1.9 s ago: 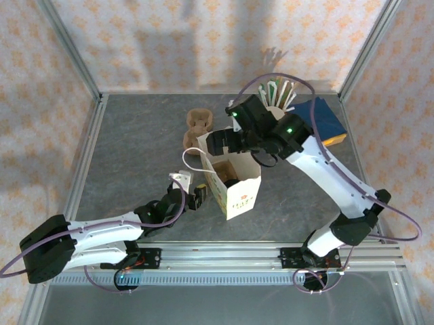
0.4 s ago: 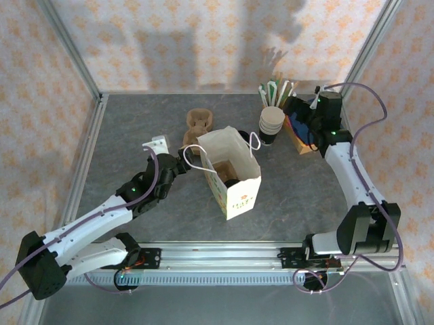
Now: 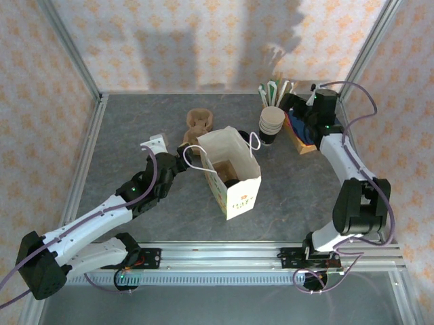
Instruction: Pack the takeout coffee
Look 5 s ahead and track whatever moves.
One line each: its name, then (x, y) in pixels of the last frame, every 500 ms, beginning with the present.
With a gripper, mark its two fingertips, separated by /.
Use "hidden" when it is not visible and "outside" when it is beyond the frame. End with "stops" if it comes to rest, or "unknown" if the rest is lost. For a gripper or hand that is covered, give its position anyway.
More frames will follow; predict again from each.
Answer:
white wrapped straw: (288, 100) (288, 100) (288, 100) (287, 101) (287, 101) (287, 101) (287, 101) (286, 96) (282, 87) (263, 115) hidden
robot's left gripper: (165, 150)/(185, 144) (165, 148)/(185, 141) (168, 148)/(188, 142) (169, 148)/(189, 143) (169, 149)/(188, 143) (169, 149)/(188, 143) (168, 149)/(188, 143) (168, 150)/(187, 143) (164, 153)/(182, 146) (156, 158)/(172, 152) (157, 161)/(175, 156)
robot's right gripper: (286, 99)/(306, 107) (288, 96)/(306, 103) (288, 99)/(302, 106) (286, 103)/(298, 109) (289, 105)/(295, 108) (289, 107)/(290, 107) (291, 97)/(291, 97) (296, 87)/(296, 87) (296, 70)/(296, 70) (282, 97)/(282, 97) (246, 128)/(246, 128)

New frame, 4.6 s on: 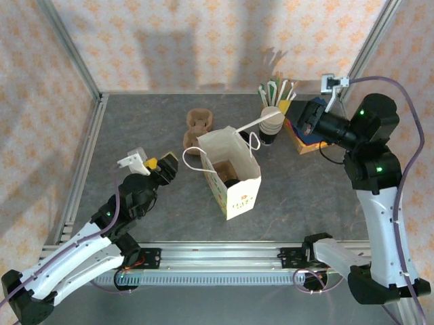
robot's left gripper: (155, 159)/(171, 153) (157, 160)/(176, 156) (157, 158)/(177, 155) (158, 158)/(178, 156) (158, 157)/(178, 155) (161, 158)/(180, 157) (161, 160)/(180, 159) stops
robot's right gripper: (280, 103)/(280, 103) (238, 132)/(238, 132) (224, 141)/(231, 141) (255, 121)/(281, 123) (307, 103)/(333, 114) (320, 98)/(345, 110) (324, 98)/(345, 112) (311, 106)/(330, 118) (308, 116)/(325, 127) (309, 120)/(322, 128) (310, 118)/(319, 124)

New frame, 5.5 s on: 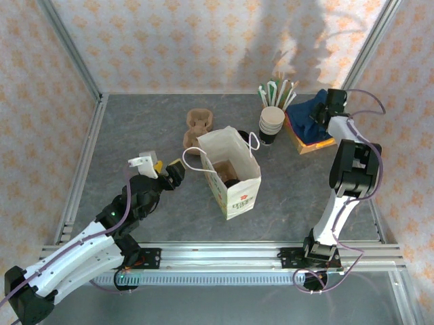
navy blue napkin: (315, 113) (322, 88) (310, 78) (280, 94) (239, 125) (218, 148) (222, 155) (224, 156) (225, 159) (225, 161) (225, 164)
robot's left gripper: (161, 162)/(179, 160) (161, 162)/(180, 160) (164, 163)/(182, 161) (162, 162)/(180, 160) (154, 160)/(173, 157) stops
robot's right gripper: (317, 115)/(318, 116) (326, 89)/(326, 89) (322, 80)/(322, 80) (292, 94)/(292, 94) (243, 128)/(243, 128) (228, 146)/(228, 146) (230, 150)/(230, 150) (231, 155)/(231, 155) (232, 160)/(232, 160) (232, 167)/(232, 167) (226, 162)/(233, 162)

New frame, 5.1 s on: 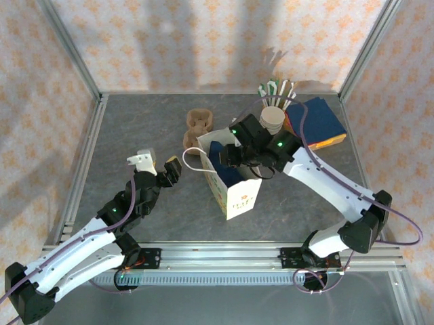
robot's right gripper: (224, 158)/(232, 157) (229, 131)/(244, 129) (279, 90)/(308, 95) (317, 87)/(339, 101) (310, 95)/(330, 108) (308, 102)/(326, 115) (304, 110)/(322, 122) (303, 117)/(317, 128) (306, 121)/(315, 127) (307, 121)/(311, 124) (310, 113)/(311, 114)

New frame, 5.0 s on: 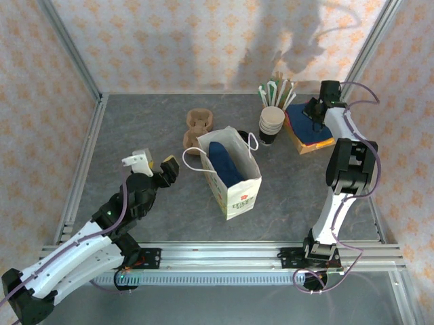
navy blue napkin: (315, 121) (315, 121) (313, 120) (313, 115) (315, 102) (307, 81) (250, 107) (217, 139) (202, 144) (208, 145) (217, 150)
robot's right gripper: (310, 113)/(311, 114) (305, 118)/(318, 126) (306, 125)/(314, 130) (310, 118)/(311, 118) (317, 105)/(317, 105) (318, 88)/(318, 88) (259, 118)/(259, 118) (230, 149)/(230, 149) (216, 152)/(216, 152) (223, 149)/(223, 149) (232, 162)/(232, 162)

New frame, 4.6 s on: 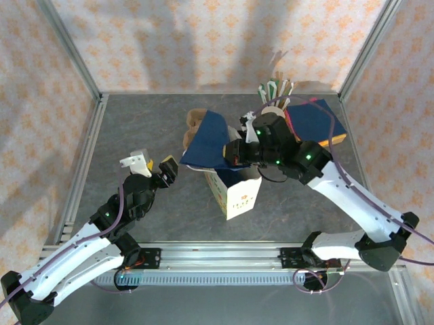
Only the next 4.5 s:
navy blue napkin: (210, 145) (218, 152) (224, 157) stops
robot's left gripper: (151, 160)/(171, 157) (151, 160)/(171, 157) (152, 161)/(171, 157) (152, 162)/(172, 159) (148, 159)/(168, 156) (137, 152)/(163, 147) (103, 160)/(127, 146) (102, 172)/(126, 159) (106, 161)/(129, 150) (115, 153)/(139, 145)
robot's right gripper: (225, 151)/(225, 151) (235, 165)/(235, 165) (238, 174)/(238, 174) (228, 161)/(238, 160) (231, 134)/(245, 133) (296, 112)/(325, 121) (308, 141)/(331, 153) (303, 149)/(324, 161) (301, 149)/(324, 158) (301, 148)/(323, 157)

